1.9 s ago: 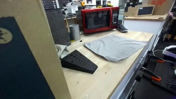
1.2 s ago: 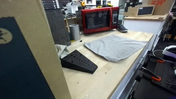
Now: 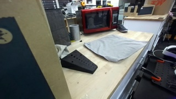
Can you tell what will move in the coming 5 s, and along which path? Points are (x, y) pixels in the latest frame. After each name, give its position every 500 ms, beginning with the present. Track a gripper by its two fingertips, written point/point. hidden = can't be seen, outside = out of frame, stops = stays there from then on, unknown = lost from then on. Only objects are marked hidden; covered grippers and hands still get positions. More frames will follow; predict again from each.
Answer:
grey cloth towel: (115, 47) (115, 47) (115, 47) (115, 47) (115, 47) (115, 47) (115, 47) (115, 47) (115, 47) (117, 46) (119, 45)
gripper: (137, 12)/(132, 12) (142, 24)/(136, 24) (141, 29)/(135, 29) (141, 32)/(134, 32) (141, 38)/(133, 39) (141, 40)/(133, 41) (142, 39)/(134, 41) (140, 41)/(136, 42) (138, 41)/(138, 41) (137, 36)/(137, 36) (133, 30)/(132, 30)

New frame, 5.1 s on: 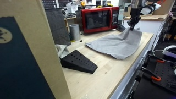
grey cloth towel: (119, 45) (118, 44) (116, 44) (115, 45) (113, 46) (111, 48) stops
gripper: (132, 30)/(132, 30) (126, 27)/(125, 27) (121, 28)/(121, 28) (119, 30)/(119, 30) (119, 34)/(119, 34) (120, 34)/(118, 38) (121, 26)/(116, 30) (128, 25)/(120, 25) (128, 34)/(119, 33) (124, 38)/(115, 37) (122, 42)/(115, 42)

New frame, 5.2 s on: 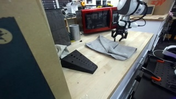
gripper: (120, 42)/(115, 42) (116, 42)/(115, 42) (114, 42)/(114, 42) (110, 33)/(109, 32) (103, 29)/(102, 29) (98, 26)/(97, 26) (97, 27)/(96, 27) (94, 29)/(93, 28) (92, 31)/(91, 31) (91, 32)/(88, 31) (95, 28)/(87, 26)

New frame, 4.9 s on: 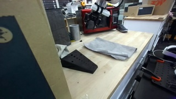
grey cloth towel: (110, 49) (110, 49) (110, 49) (110, 49) (110, 49) (110, 49) (110, 49) (110, 48) (109, 46) (109, 44) (109, 43)
gripper: (93, 30)/(86, 27) (106, 27)/(97, 25) (114, 31)/(107, 31) (115, 33)/(107, 33) (111, 36)/(104, 36) (106, 37)/(99, 37) (102, 38)/(96, 38) (99, 40)/(95, 40) (97, 40)/(96, 40) (100, 36)/(100, 36) (102, 31)/(102, 31)

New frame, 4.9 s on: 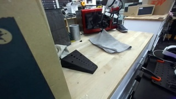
grey cloth towel: (109, 43) (108, 42) (109, 43) (111, 44) (113, 44) (115, 45) (116, 45) (117, 46) stops
gripper: (102, 32)/(102, 32) (102, 31)/(101, 31) (103, 34)/(102, 35) (109, 36)/(109, 36) (119, 38)/(119, 39) (125, 39)/(125, 39) (128, 38)/(128, 38) (127, 37)/(129, 39) (121, 38)/(120, 40) (118, 45)/(114, 48) (118, 48)/(115, 50)

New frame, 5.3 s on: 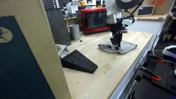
gripper: (119, 48)/(117, 50) (117, 47)/(117, 48) (113, 45)/(113, 45) (113, 47)/(111, 48) (112, 40)/(106, 42) (116, 34)/(108, 36) (118, 36)/(111, 36) (120, 37)/(113, 39) (122, 39)/(116, 41) (119, 42)/(117, 43) (116, 41)/(116, 41)

